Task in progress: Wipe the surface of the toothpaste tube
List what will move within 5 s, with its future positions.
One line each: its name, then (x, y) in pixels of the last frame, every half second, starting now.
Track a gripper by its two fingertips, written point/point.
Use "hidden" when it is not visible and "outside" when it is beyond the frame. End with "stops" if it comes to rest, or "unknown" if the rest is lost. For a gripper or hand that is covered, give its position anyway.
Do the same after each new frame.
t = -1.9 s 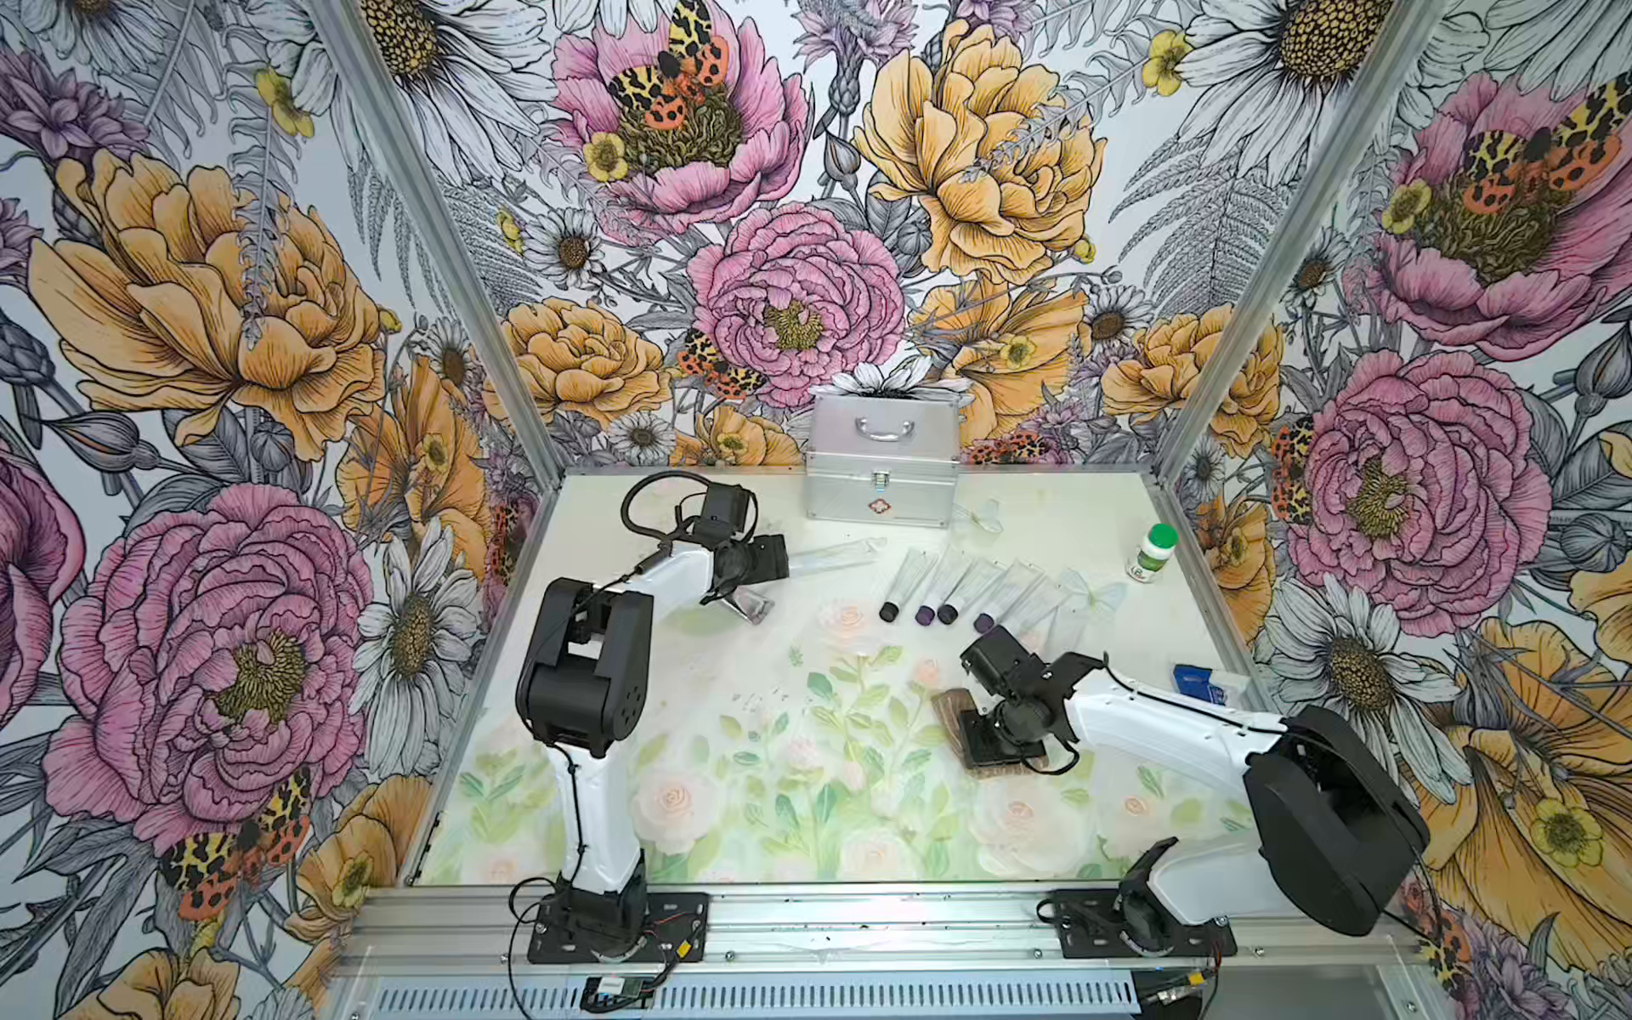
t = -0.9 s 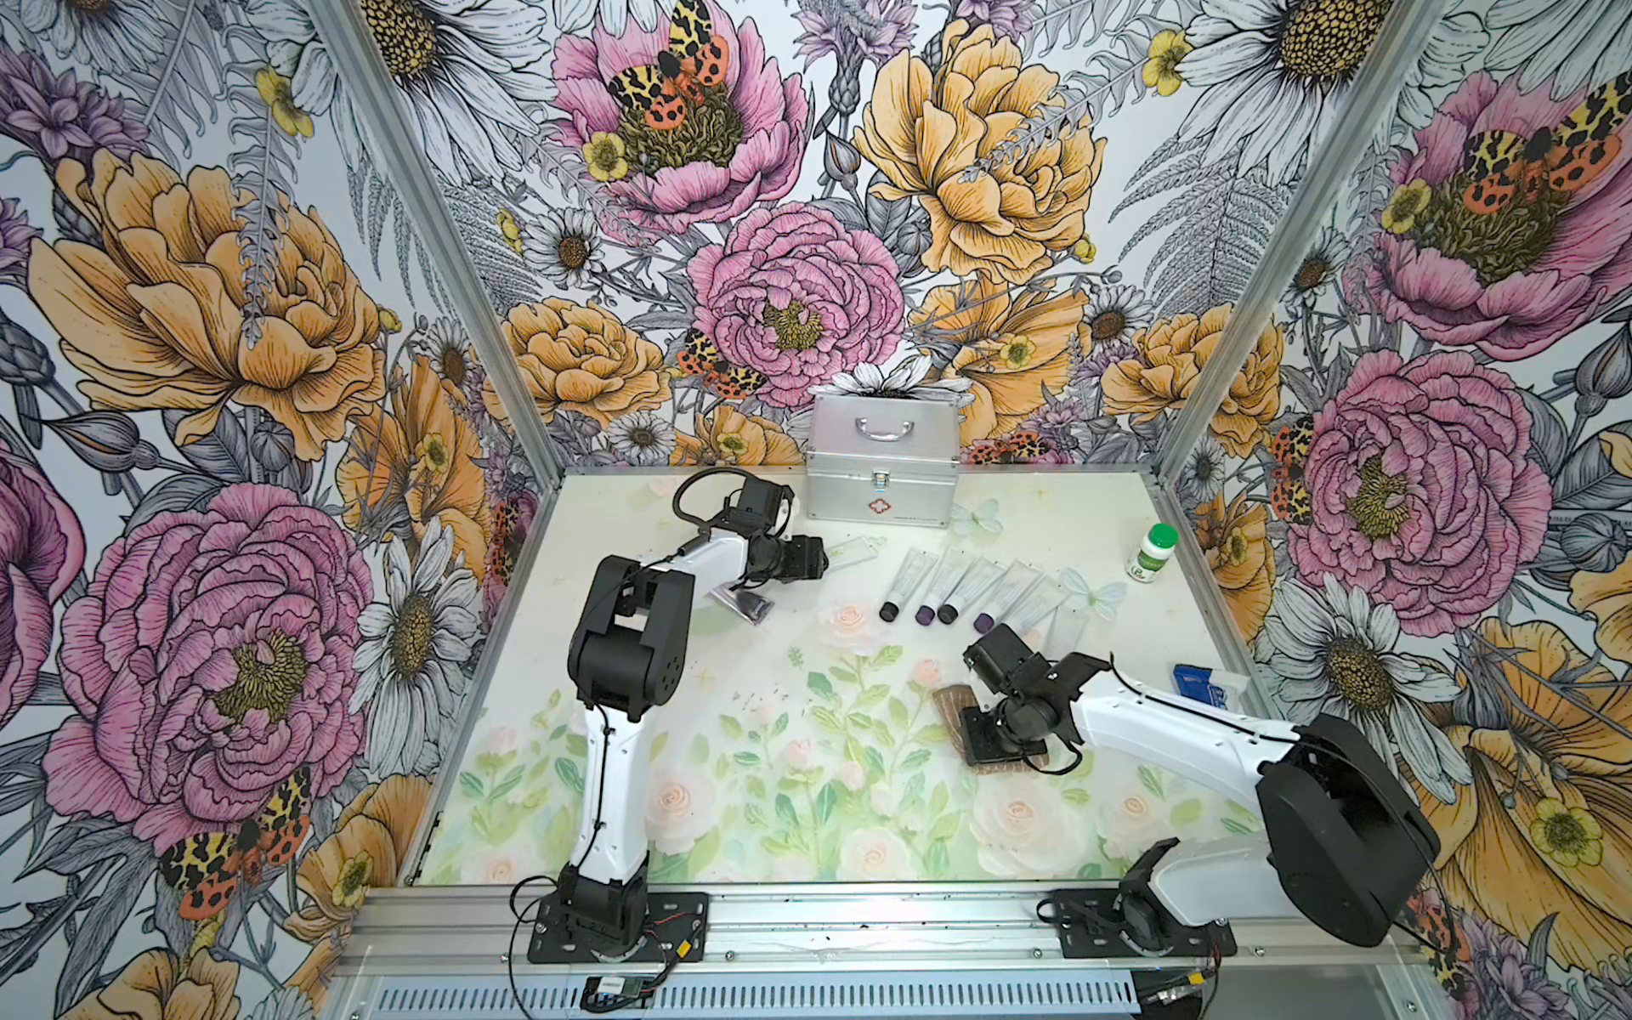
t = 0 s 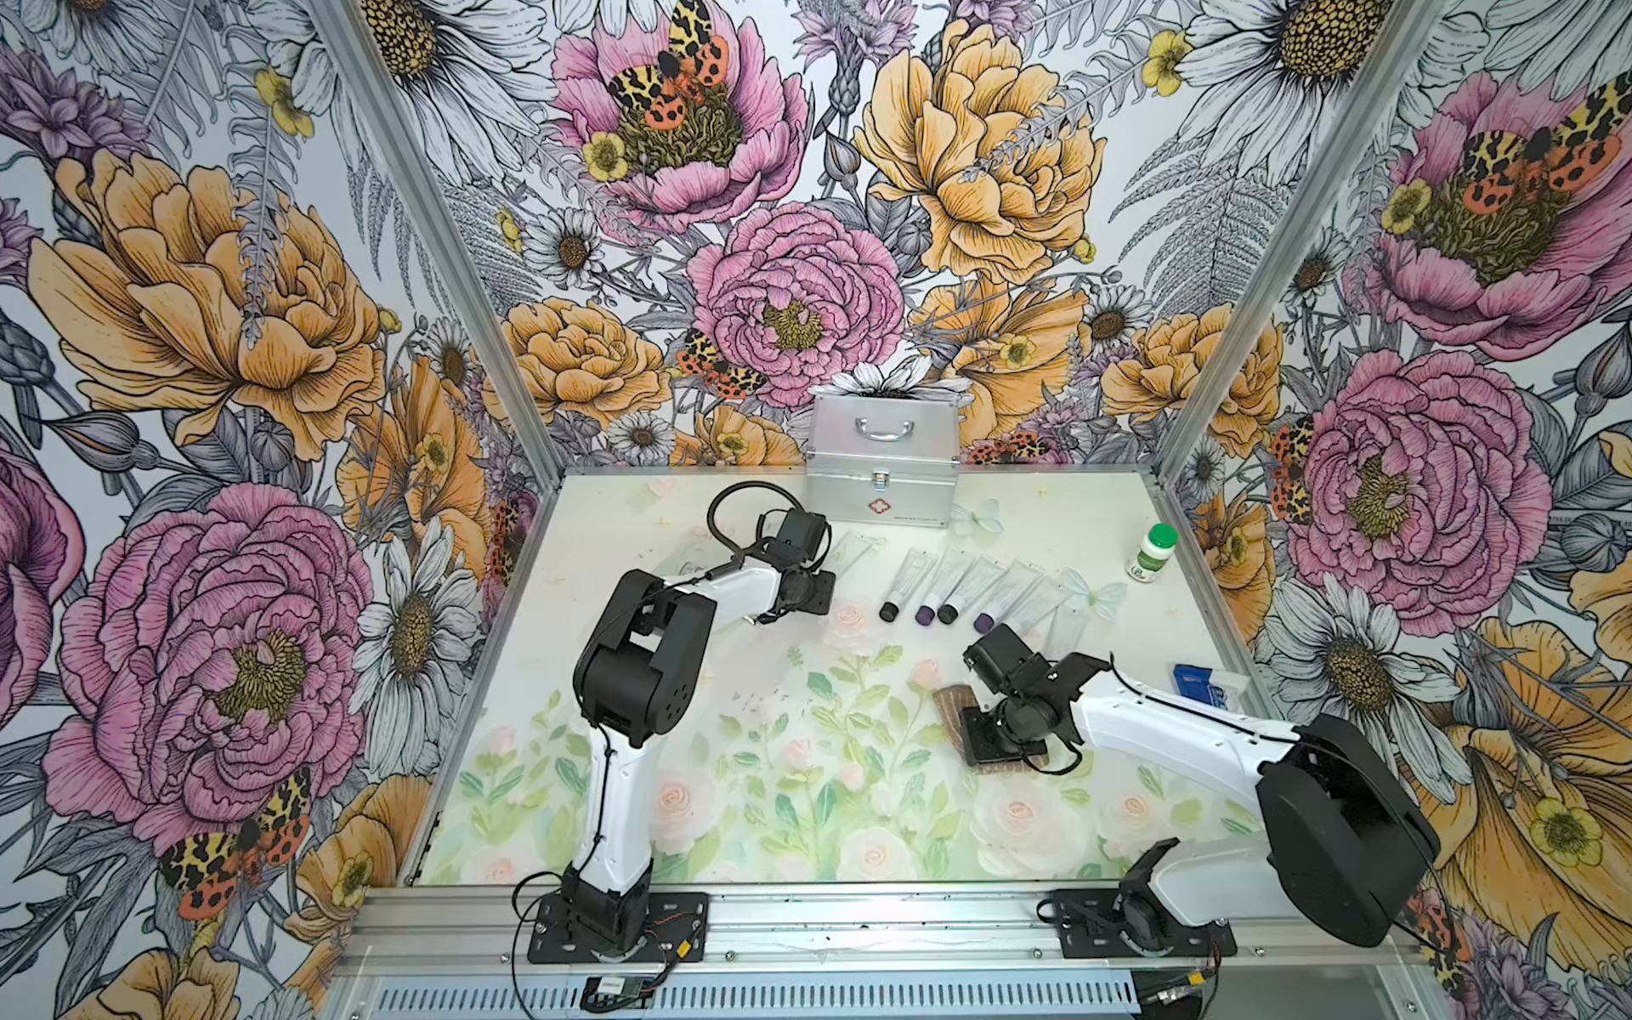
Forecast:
white toothpaste tube with dark cap: (839, 569) (834, 592) (850, 666) (891, 716) (900, 727) (898, 729) (898, 729) (898, 734) stops
brown striped cloth: (974, 727) (974, 727) (967, 711) (975, 699) (977, 701) (979, 701) (977, 699) (954, 686) (931, 706) (936, 691) (941, 688)
left gripper: (821, 576)/(829, 599) (813, 602)/(824, 620) (829, 687)/(846, 701) (863, 735)/(881, 750) (872, 751)/(889, 766) (870, 755)/(887, 770) (872, 752)/(890, 768) (875, 757)/(893, 773) stops
right gripper: (964, 714)/(974, 752) (961, 714)/(972, 752) (950, 698)/(960, 739) (957, 683)/(967, 724) (959, 683)/(969, 724) (959, 683)/(969, 724) (956, 678)/(966, 719) (938, 655)/(943, 696) (913, 678)/(921, 717) stops

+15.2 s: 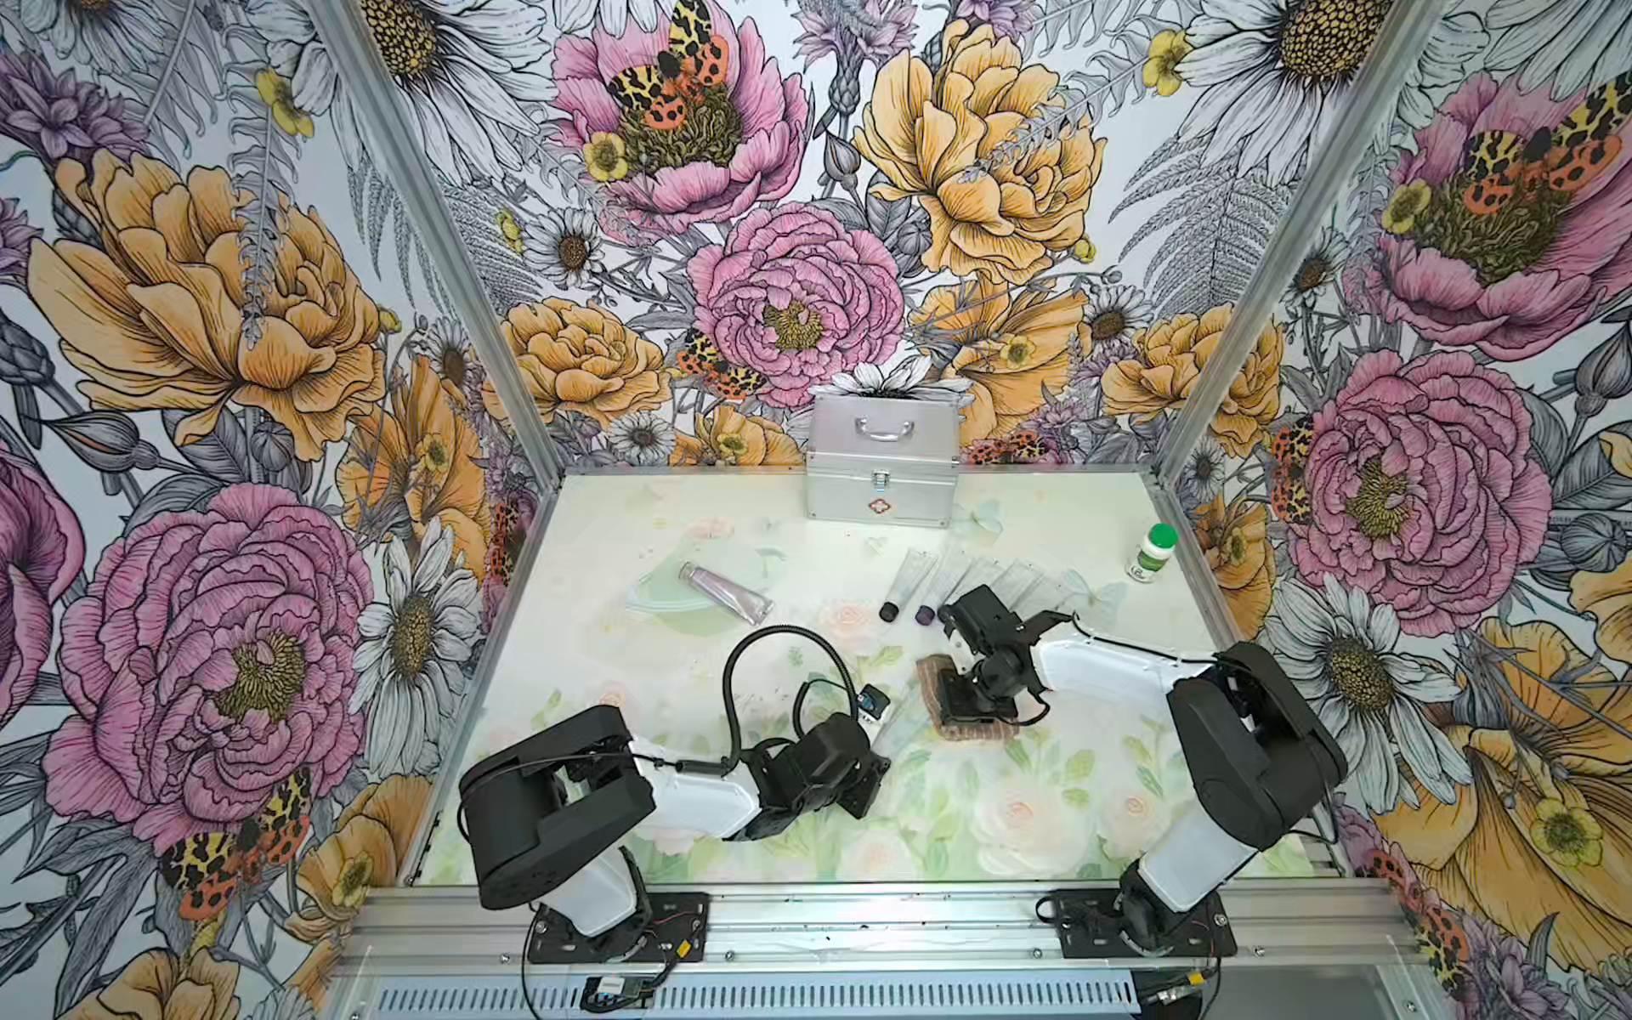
white toothpaste tube with dark cap: (898, 732) (898, 732) (898, 732) (898, 732) (898, 732) (899, 732) (902, 732) (903, 730) (893, 702) (878, 656) (863, 610)
left gripper: (872, 750)/(890, 765) (874, 751)/(891, 767) (876, 752)/(894, 768) (877, 752)/(895, 768) (877, 752)/(895, 768) (877, 754)/(895, 769) (879, 753)/(897, 769) (875, 754)/(893, 769) (866, 728)/(884, 742) (856, 683)/(874, 694) (846, 638)/(863, 646)
right gripper: (938, 676)/(946, 717) (921, 665)/(929, 704) (921, 657)/(928, 697) (919, 658)/(927, 698) (914, 662)/(922, 700) (918, 665)/(926, 703) (913, 677)/(922, 717) (935, 673)/(944, 713) (953, 676)/(961, 717) (952, 694)/(961, 735) (951, 712)/(961, 753)

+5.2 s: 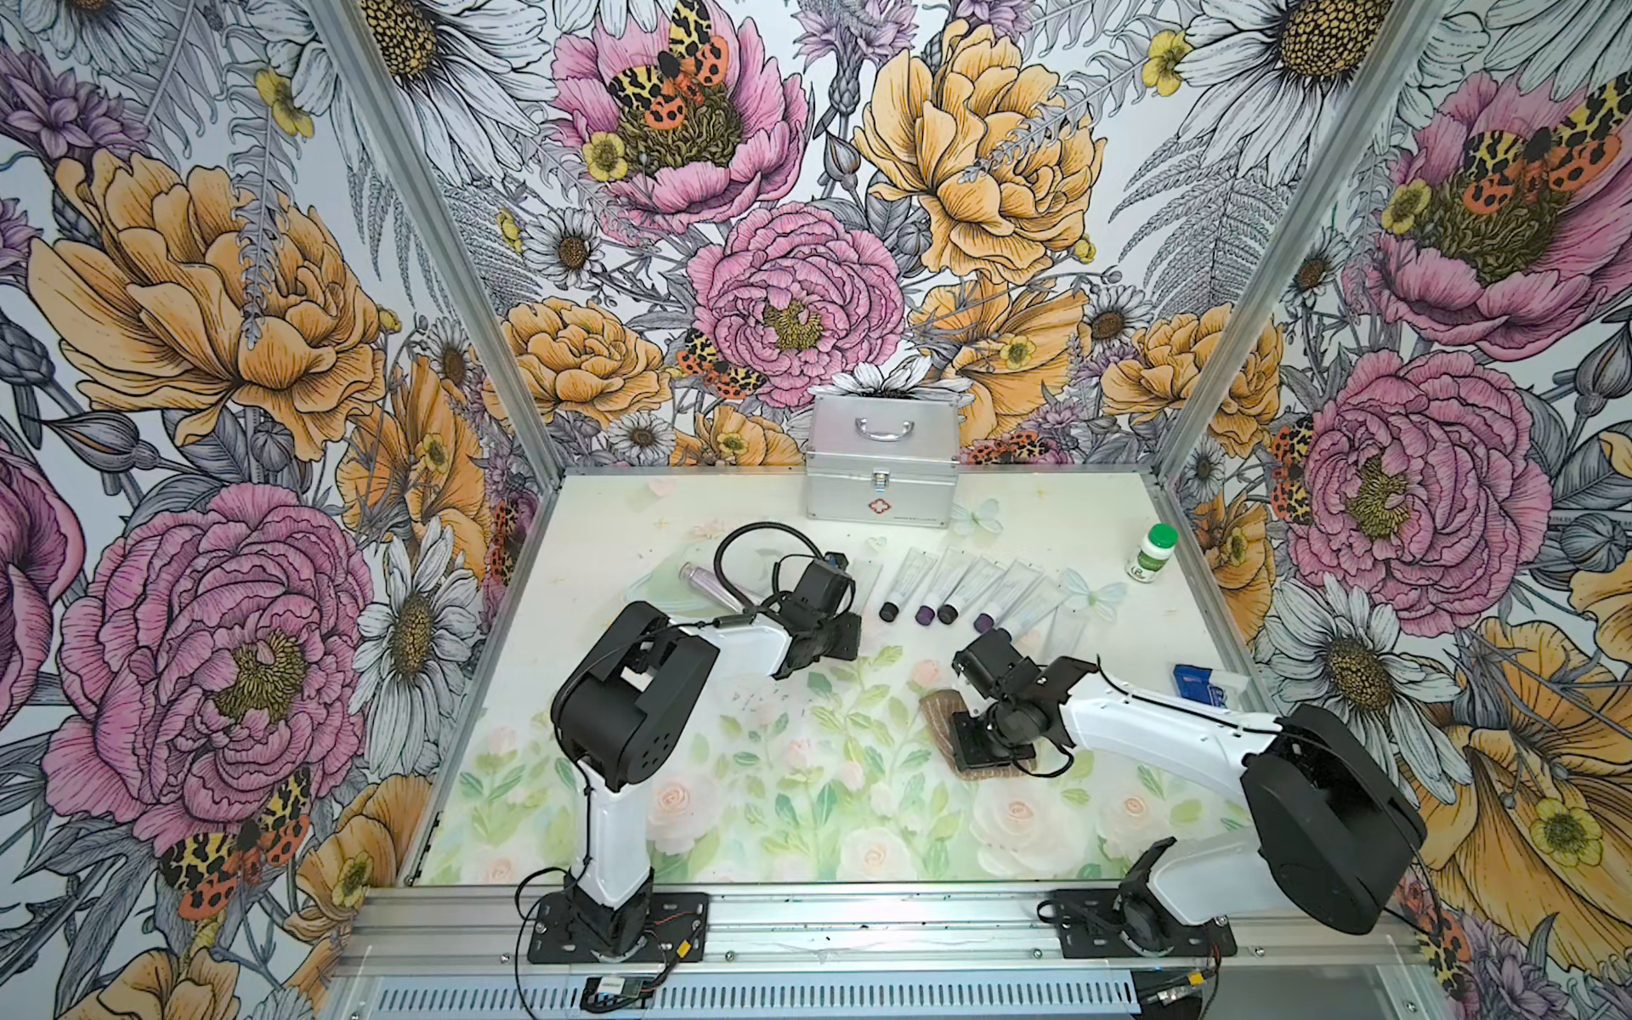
pink toothpaste tube: (727, 592) (727, 592) (727, 592) (727, 592) (727, 592) (727, 592) (748, 595) (775, 599) (817, 636) (825, 652) (826, 655)
left gripper: (841, 620)/(859, 627) (823, 586)/(835, 603) (805, 552)/(810, 578) (780, 540)/(783, 569) (749, 542)/(754, 570) (718, 545)/(725, 571) (735, 563)/(737, 586) (765, 584)/(760, 604) (806, 619)/(801, 639) (804, 641)/(801, 661) (797, 635)/(799, 666)

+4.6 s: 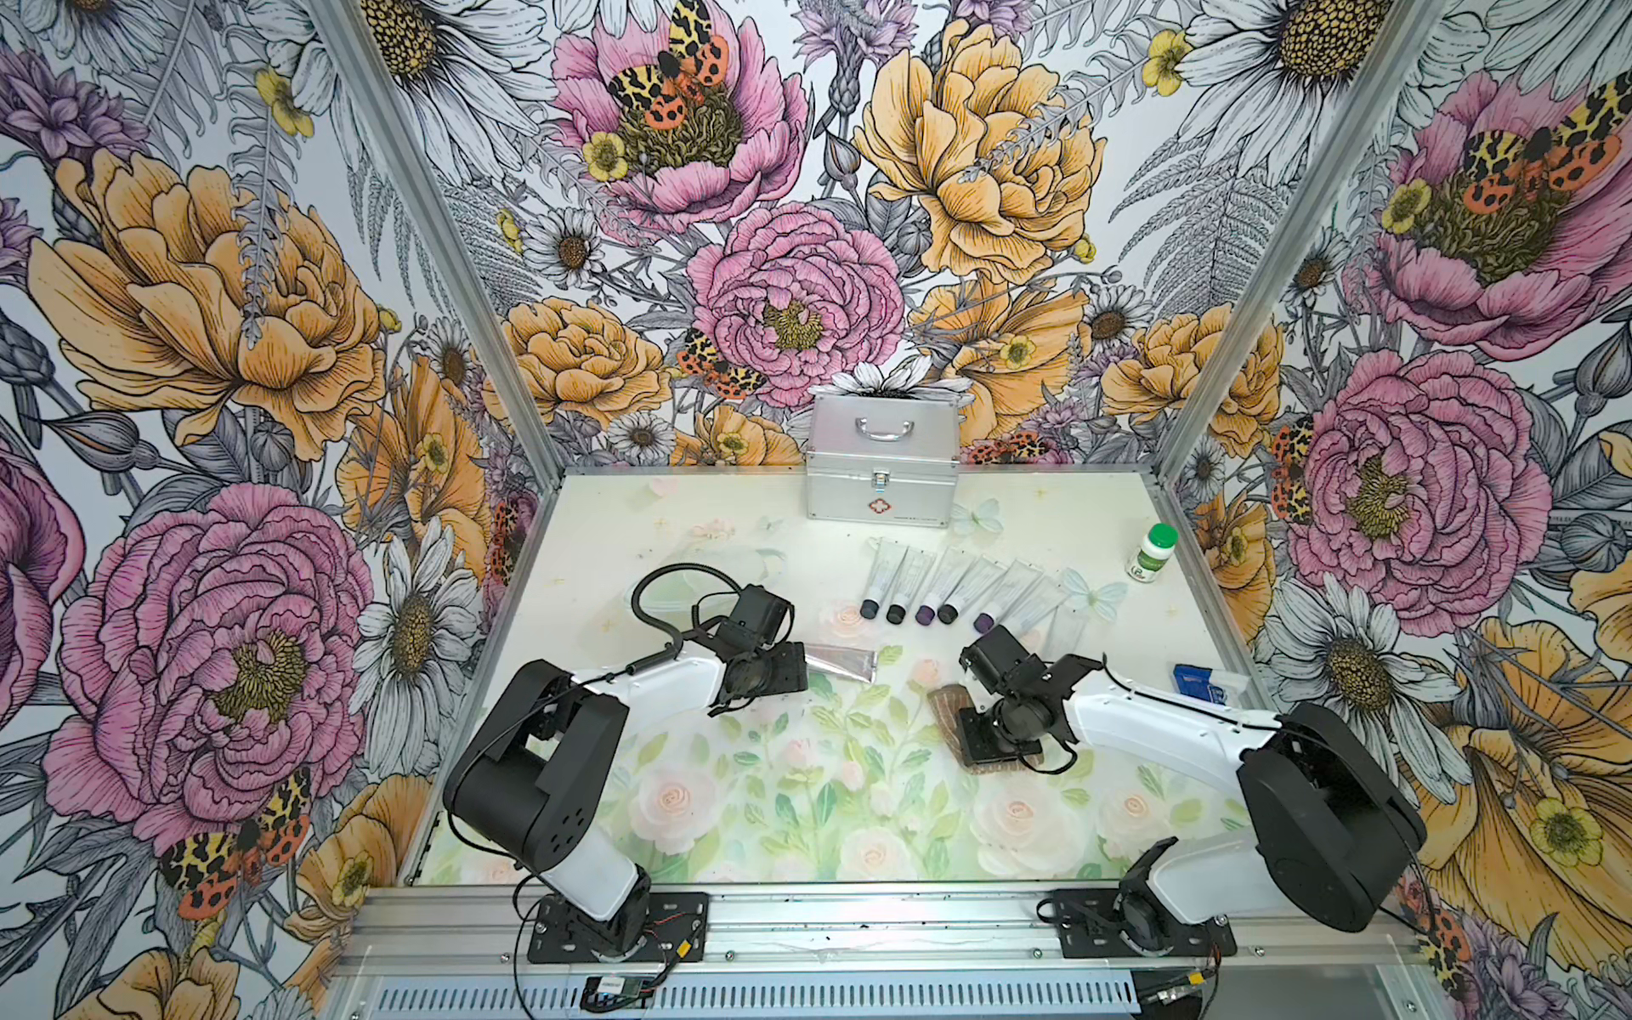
pink toothpaste tube: (826, 655) (826, 655) (826, 655) (827, 653) (829, 650) (829, 652) (829, 653) (831, 652) (833, 651) (851, 669) (885, 711)
brown striped cloth: (969, 727) (969, 727) (969, 727) (969, 727) (969, 727) (969, 727) (969, 727) (969, 726) (969, 725) (962, 712) (936, 678)
left gripper: (803, 645)/(801, 666) (796, 632)/(798, 666) (821, 602)/(824, 630) (820, 631)/(826, 659) (819, 655)/(829, 683) (813, 659)/(823, 680) (814, 661)/(825, 678) (816, 664)/(830, 679) (818, 667)/(834, 680) (828, 692)/(846, 704) (854, 734)/(872, 750)
right gripper: (959, 717)/(969, 755) (956, 714)/(966, 752) (956, 714)/(966, 752) (956, 714)/(966, 752) (956, 714)/(966, 752) (956, 714)/(966, 752) (956, 714)/(966, 752) (955, 713)/(965, 751) (954, 712)/(964, 750) (945, 695)/(954, 736) (923, 648)/(928, 688)

